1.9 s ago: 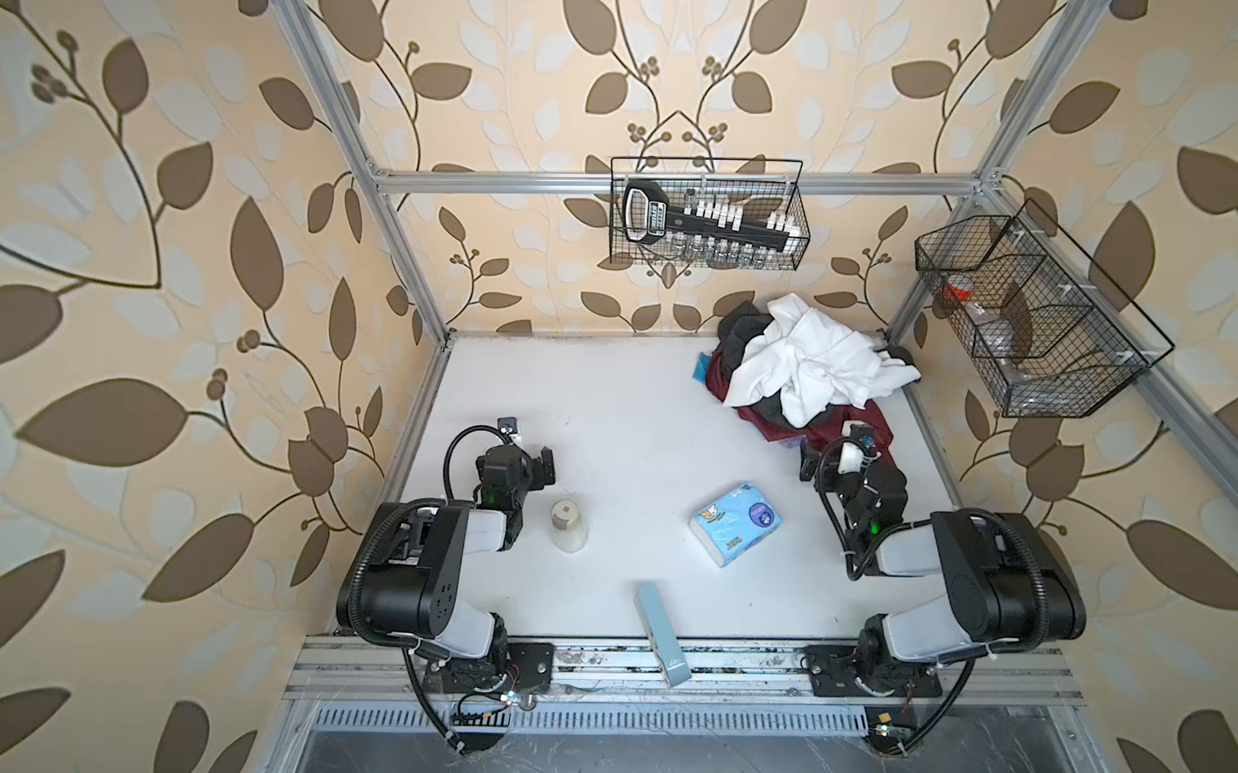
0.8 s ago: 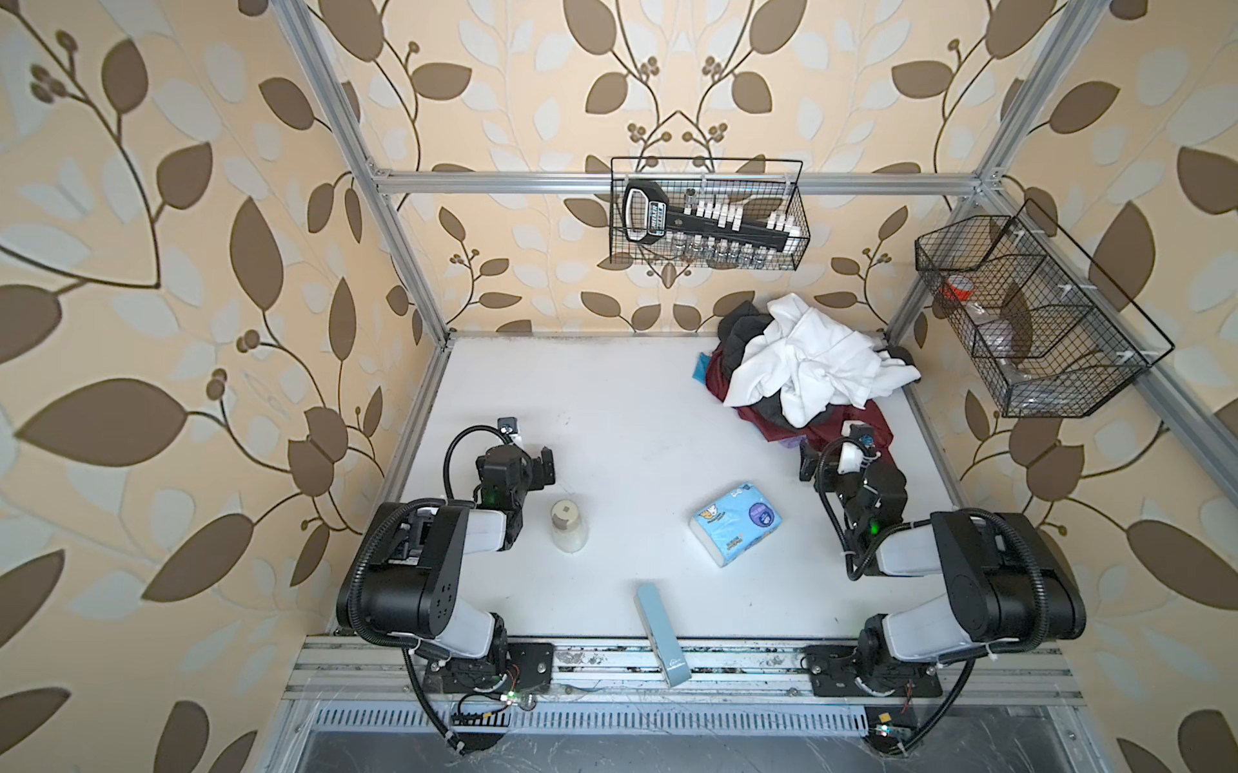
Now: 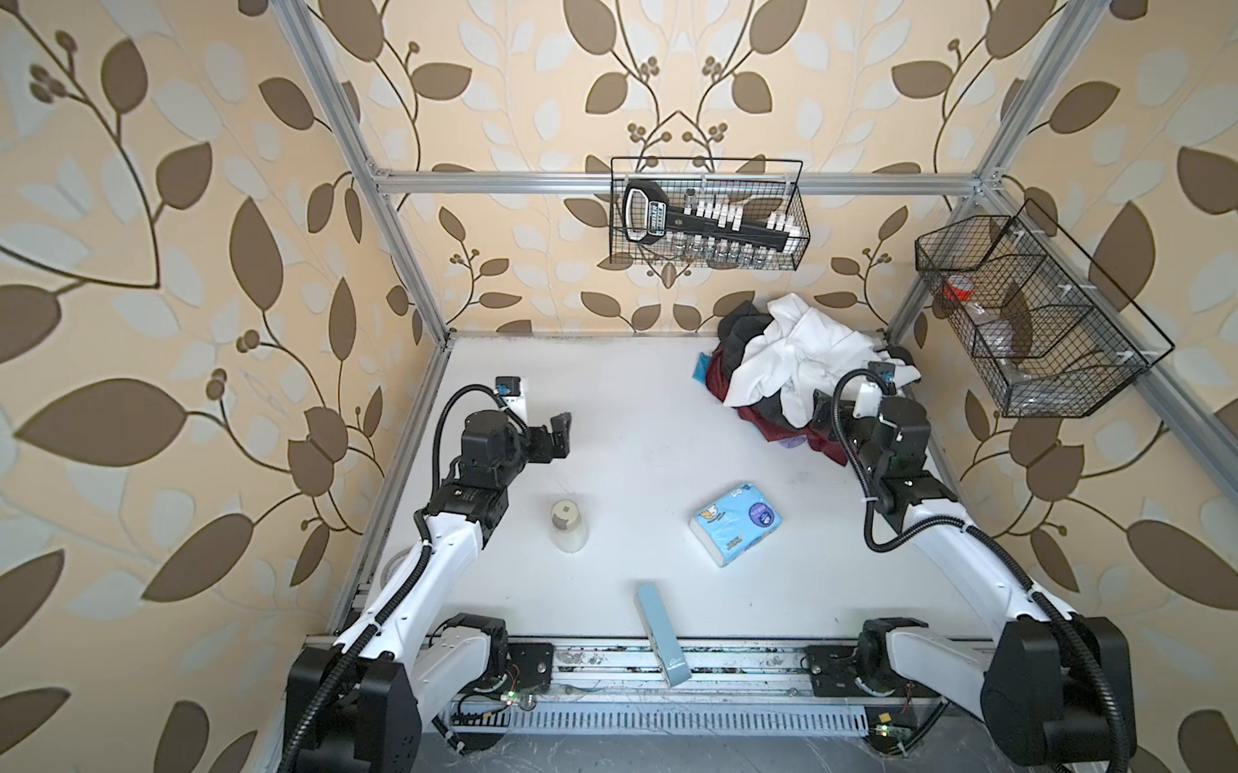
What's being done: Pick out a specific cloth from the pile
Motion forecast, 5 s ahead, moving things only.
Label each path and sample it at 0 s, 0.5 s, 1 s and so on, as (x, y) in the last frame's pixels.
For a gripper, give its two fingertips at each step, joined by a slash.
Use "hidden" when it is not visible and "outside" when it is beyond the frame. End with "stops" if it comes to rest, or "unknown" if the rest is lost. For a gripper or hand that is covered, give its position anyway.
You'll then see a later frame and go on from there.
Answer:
dark grey cloth: (778, 367) (778, 367) (775, 364) (772, 362) (772, 360) (774, 361) (777, 361) (794, 349) (829, 315) (804, 339) (787, 342)
white cloth: (812, 361) (812, 361) (816, 357) (818, 354) (818, 354) (822, 350) (844, 350) (872, 373) (853, 420) (851, 445) (849, 434)
maroon cloth: (799, 408) (799, 408) (799, 408) (799, 408) (799, 408) (799, 408) (801, 411) (803, 413) (779, 394) (758, 394) (756, 392)
left gripper: (567, 450)/(569, 414) (601, 478)/(619, 446) (609, 486)/(630, 455) (609, 487)/(631, 458) stops
right gripper: (811, 427)/(816, 394) (770, 432)/(766, 404) (761, 428)/(753, 407) (756, 419)/(749, 402) (749, 412)/(747, 404) (754, 404)/(752, 398) (789, 379)/(787, 373) (840, 312)/(838, 306) (882, 252)/(880, 246) (828, 291)/(826, 285) (784, 297)/(783, 291)

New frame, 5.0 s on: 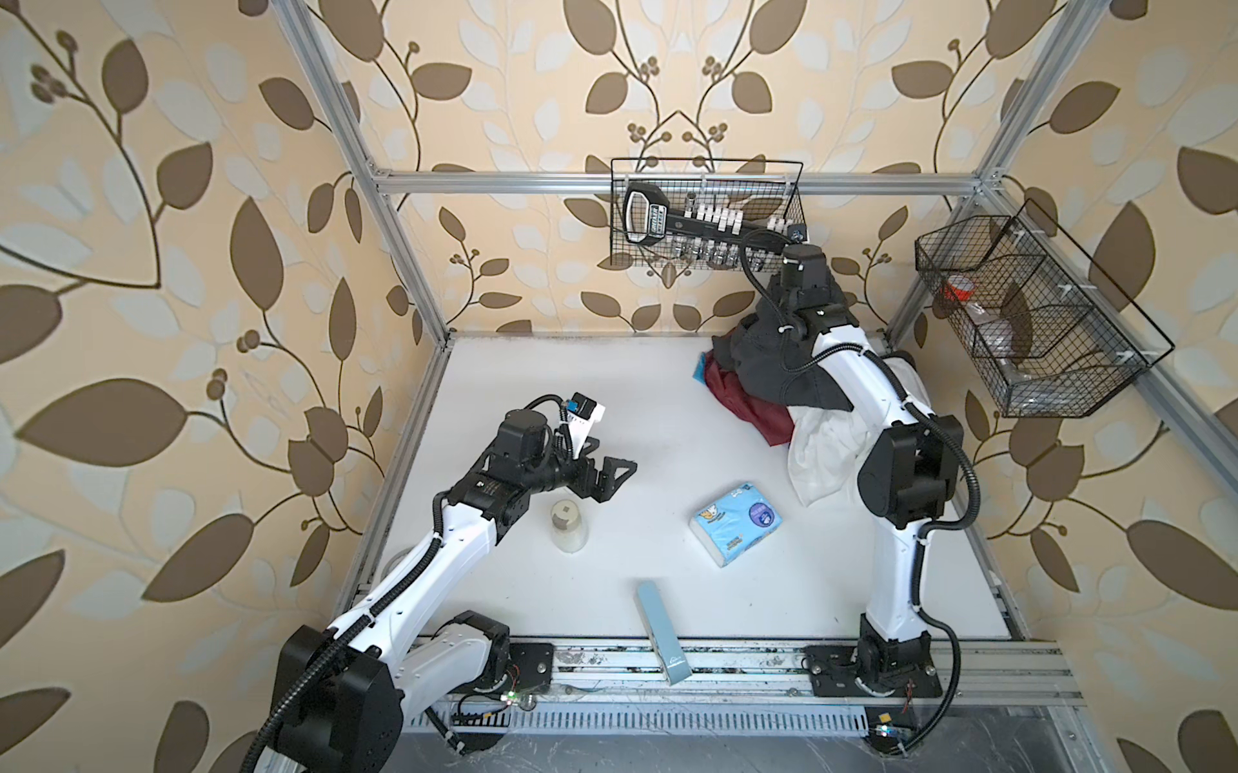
dark grey cloth: (785, 342) (783, 344) (780, 363) (782, 360) (783, 358) (778, 360) (779, 361) (778, 361) (770, 361) (781, 348) (797, 321)
maroon cloth: (756, 392) (756, 392) (772, 373) (771, 371) (770, 369) (770, 369) (770, 369) (768, 369) (760, 371) (750, 379) (750, 379)
right gripper: (781, 298)/(780, 292) (787, 307)/(783, 300) (747, 386)/(735, 367) (740, 388)/(729, 367) (736, 388)/(727, 366) (756, 374)/(750, 347) (799, 365)/(799, 337) (794, 365)/(793, 341) (787, 359)/(785, 354) (803, 342)/(801, 336) (836, 315)/(834, 307)

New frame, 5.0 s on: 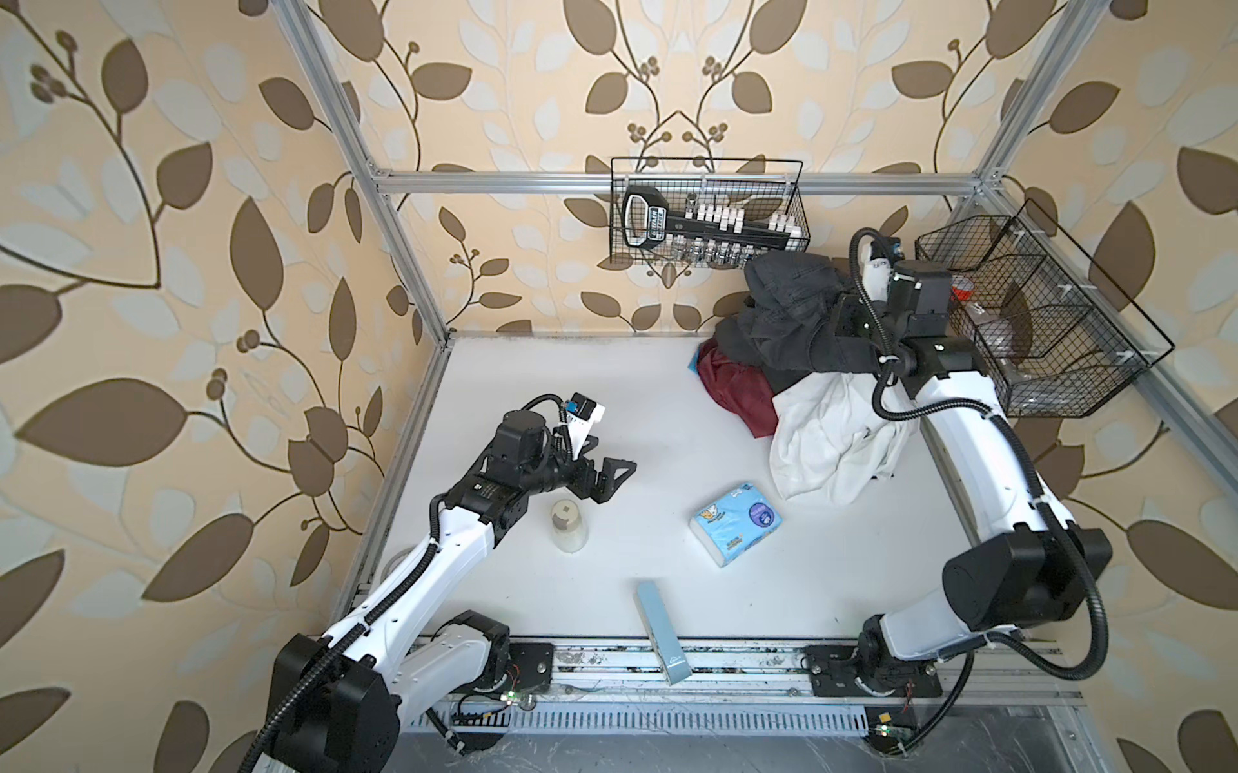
dark grey cloth: (797, 321) (828, 285) (820, 232) (682, 308) (647, 374) (645, 383) (643, 382) (638, 380) (636, 377) (655, 371) (618, 367)
right gripper: (836, 315)/(834, 307) (863, 279)/(862, 270) (855, 212)/(856, 202) (676, 277)/(677, 269) (597, 357)/(595, 349) (646, 374)/(635, 357) (677, 389)/(664, 372) (686, 399)/(677, 387) (693, 393)/(688, 387) (688, 341)/(685, 336) (628, 307)/(625, 301)

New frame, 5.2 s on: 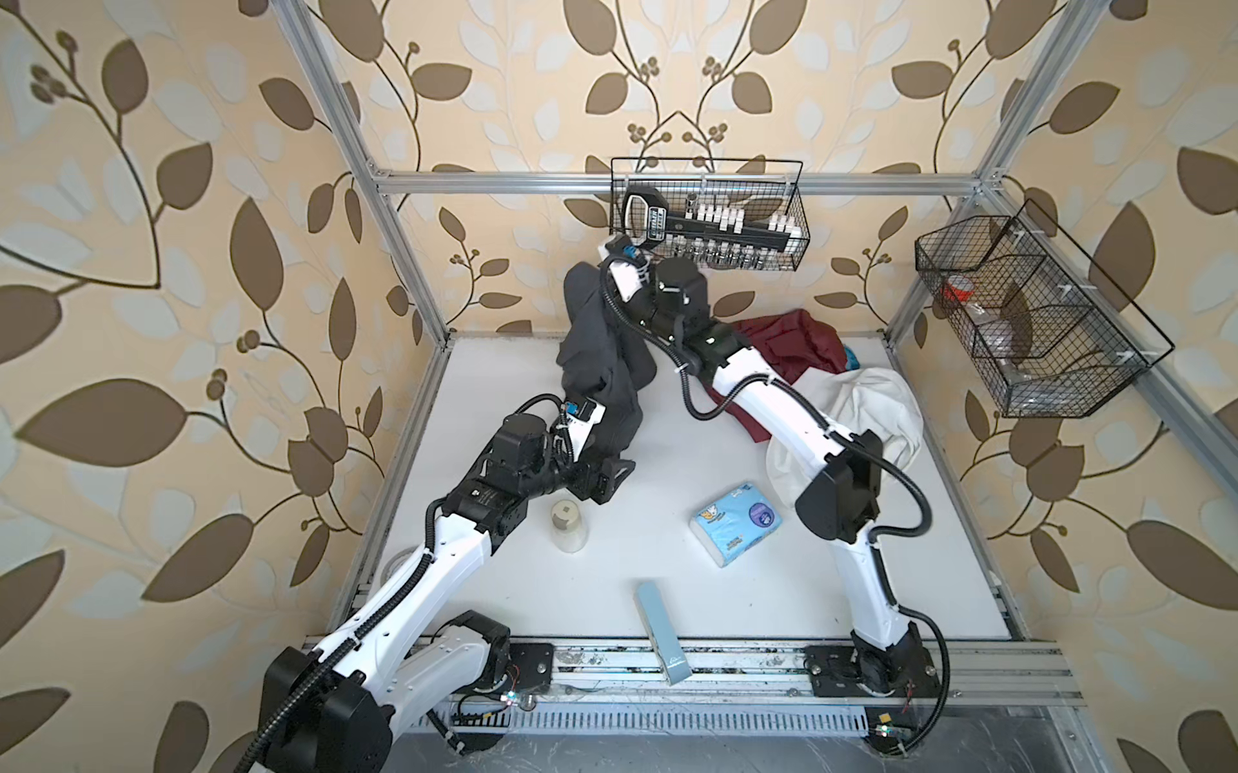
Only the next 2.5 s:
dark grey cloth: (606, 365) (595, 407) stops
left gripper: (611, 495)/(634, 464) (609, 495)/(632, 464) (607, 497)/(632, 466) (557, 482)/(515, 458) (547, 492)/(530, 468) (551, 482)/(547, 456)
right gripper: (607, 296)/(606, 290) (595, 372)/(588, 361) (623, 383)/(607, 359) (761, 453)/(752, 419) (812, 475)/(812, 442) (805, 479)/(803, 446)

